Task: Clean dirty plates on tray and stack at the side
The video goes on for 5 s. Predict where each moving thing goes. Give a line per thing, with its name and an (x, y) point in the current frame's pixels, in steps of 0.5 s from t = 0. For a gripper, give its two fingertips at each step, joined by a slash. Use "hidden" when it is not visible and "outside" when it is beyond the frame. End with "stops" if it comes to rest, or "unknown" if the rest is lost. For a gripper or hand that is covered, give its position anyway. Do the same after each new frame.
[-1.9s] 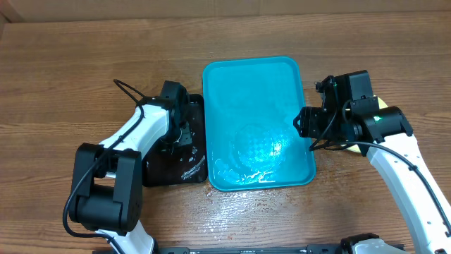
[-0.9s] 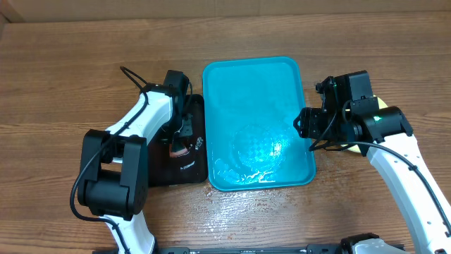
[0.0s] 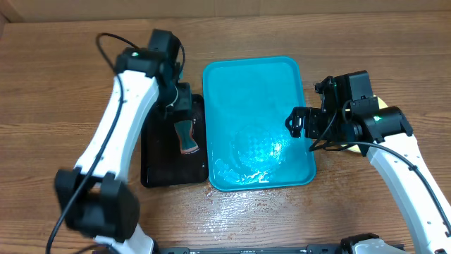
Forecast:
robot's left gripper: (171, 112)/(185, 111) (131, 105)/(174, 100) (126, 107)/(169, 103) stops
robot's right gripper: (287, 124)/(319, 126) (287, 123)/(319, 125) (287, 123)/(319, 125) (287, 123)/(319, 125) (287, 123)/(319, 125) (287, 123)/(319, 125) (299, 99)/(335, 92) (323, 144)/(363, 135) (318, 144)/(356, 135) (316, 145)/(353, 136) (313, 148)/(348, 140)

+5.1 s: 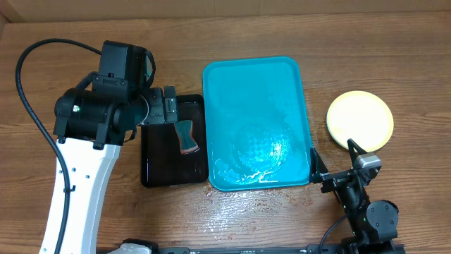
robot's left gripper: (126, 108)/(169, 103) (121, 112)/(165, 108) (96, 108)/(143, 106) (104, 136)/(148, 135) (109, 149)/(149, 145) (117, 152)/(154, 147) stops

